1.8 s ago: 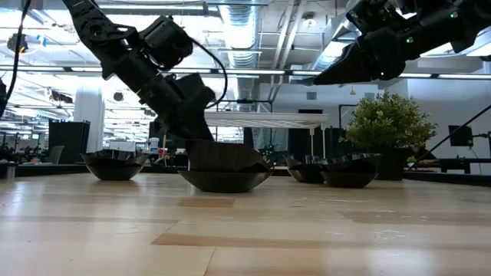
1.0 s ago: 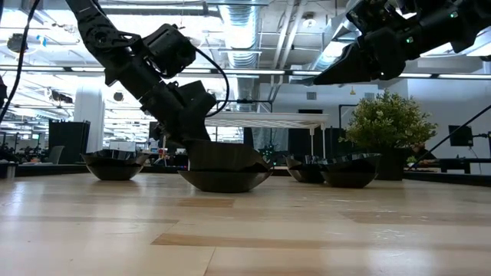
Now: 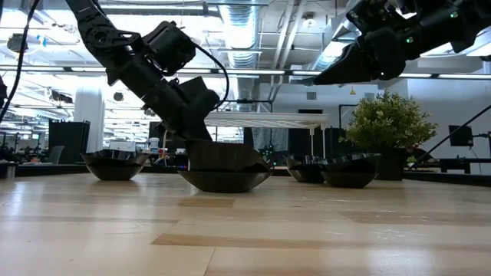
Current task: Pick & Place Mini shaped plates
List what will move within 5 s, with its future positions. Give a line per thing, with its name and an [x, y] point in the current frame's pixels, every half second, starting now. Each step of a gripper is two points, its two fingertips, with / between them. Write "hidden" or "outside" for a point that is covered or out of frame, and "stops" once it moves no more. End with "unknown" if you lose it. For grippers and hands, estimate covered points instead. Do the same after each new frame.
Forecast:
small black square plate: hidden [227, 131] [231, 118] [236, 105] [240, 92] [240, 92] [240, 89] [241, 87] [241, 87] [248, 83] [276, 78]
robot's left gripper: [210, 178]/[210, 178] [214, 152]/[214, 151] [221, 121]/[221, 121] [221, 119]/[221, 119] [222, 118]/[222, 118] [222, 118]/[222, 117] [223, 114]/[224, 114] [223, 113]/[224, 113] [223, 114]/[224, 114] [218, 109]/[221, 108] [191, 92]/[194, 91]
robot's right gripper: [315, 80]/[314, 80] [315, 80]/[314, 80] [303, 66]/[302, 68] [272, 69]/[274, 71] [256, 83]/[260, 84] [253, 87]/[256, 89] [254, 89]/[257, 91] [255, 89]/[255, 90] [255, 87]/[255, 87] [257, 85]/[257, 85] [293, 66]/[293, 66]

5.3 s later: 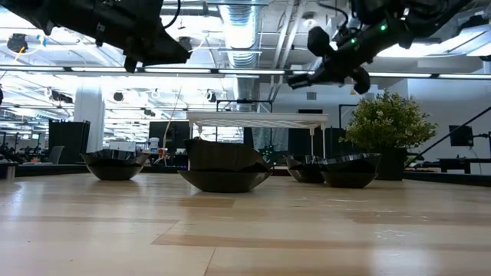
small black square plate: [300, 81] [306, 95] [306, 98] [306, 98] [307, 97] [306, 100] [307, 106] [307, 111] stops
robot's left gripper: [185, 91]/[188, 89] [184, 93]/[187, 91] [185, 93]/[187, 90] [184, 93]/[187, 90] [185, 92]/[188, 89] [185, 92]/[188, 89] [185, 92]/[188, 89] [185, 92]/[188, 89] [185, 93]/[187, 90] [185, 92]/[188, 90] [183, 106]/[184, 104]
robot's right gripper: [310, 80]/[310, 80] [318, 93]/[318, 93] [318, 96]/[318, 96] [318, 96]/[319, 96] [319, 96]/[319, 96] [318, 98]/[318, 98] [315, 105]/[317, 106] [314, 101]/[316, 103] [313, 100]/[316, 101] [315, 77]/[317, 78] [309, 52]/[311, 54]

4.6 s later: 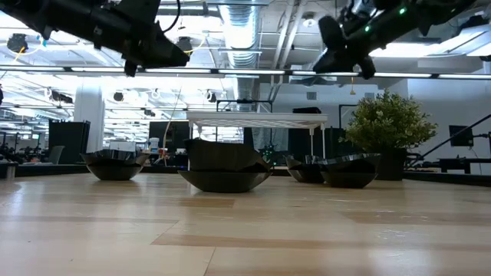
black oval dish: [349, 179] [349, 179] [349, 179] [349, 179] [349, 179] [349, 179] [349, 179] [350, 179] [353, 179] [355, 179] [363, 179]
robot's left gripper: [184, 96]/[187, 93] [184, 105]/[185, 102] [185, 102]/[183, 98] [199, 118]/[198, 115] [201, 126]/[200, 124] [201, 125]/[201, 122] stops
robot's right gripper: [313, 69]/[315, 71] [313, 53]/[313, 56] [351, 58]/[349, 61] [349, 96]/[349, 97] [358, 122]/[360, 124] [356, 143]/[360, 145] [362, 147]/[368, 149] [362, 154]/[367, 155] [361, 160]/[366, 160] [362, 158]/[364, 158] [363, 158]/[363, 158]

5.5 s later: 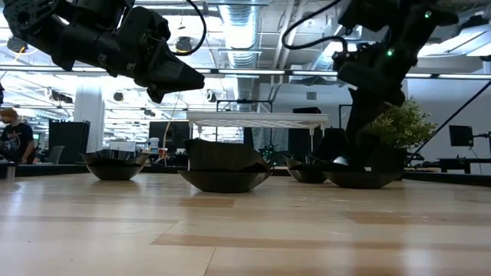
black scalloped mini bowl: [342, 150] [315, 116] [288, 82] [273, 72] [273, 92] [271, 103] [273, 108] stops
robot's right gripper: [348, 133]/[349, 133] [324, 98]/[324, 98] [286, 59]/[286, 59] [287, 63]/[287, 63] [276, 85]/[276, 85] [276, 97]/[276, 97] [280, 101]/[280, 101] [279, 99]/[281, 101] [282, 75]/[284, 78] [301, 37]/[301, 40] [321, 94]/[322, 94]

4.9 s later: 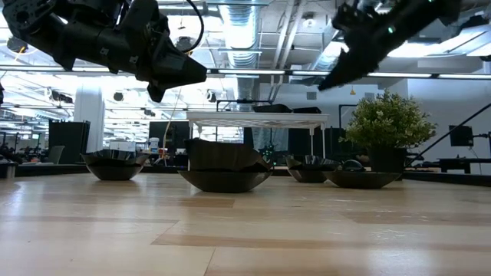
robot's left gripper: [204, 116]/[204, 112] [203, 121]/[203, 117] [208, 134]/[209, 131] [209, 133]/[210, 130] stops
robot's right gripper: [319, 87]/[320, 88] [327, 107]/[326, 105] [331, 133]/[328, 131] [327, 161]/[324, 157] [327, 164]/[324, 161] [327, 164]/[324, 161] [328, 164]/[324, 161] [327, 163]/[323, 160] [328, 164]/[322, 159] [328, 165]/[322, 159] [328, 179]/[322, 172]

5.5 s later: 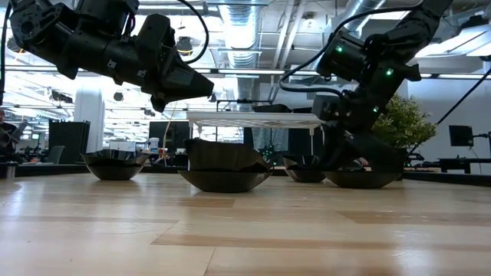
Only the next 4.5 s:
black scalloped mini bowl: [307, 166] [306, 166] [306, 166] [306, 166] [309, 166] [301, 155] [289, 142] [272, 100] [267, 65] [271, 76]
robot's left gripper: [209, 130]/[210, 127] [209, 130]/[210, 126] [209, 130]/[210, 126] [209, 130]/[210, 126] [209, 128]/[210, 125] [209, 128]/[210, 125] [209, 128]/[210, 125] [204, 122]/[206, 120] [202, 112]/[203, 109] [201, 111]/[203, 108]
robot's right gripper: [325, 173]/[320, 166] [326, 173]/[320, 166] [326, 172]/[321, 165] [325, 169]/[320, 163] [323, 167]/[322, 166] [314, 155]/[314, 155] [304, 138]/[304, 138] [285, 101]/[285, 101] [265, 52]/[265, 52] [277, 74]/[277, 74]

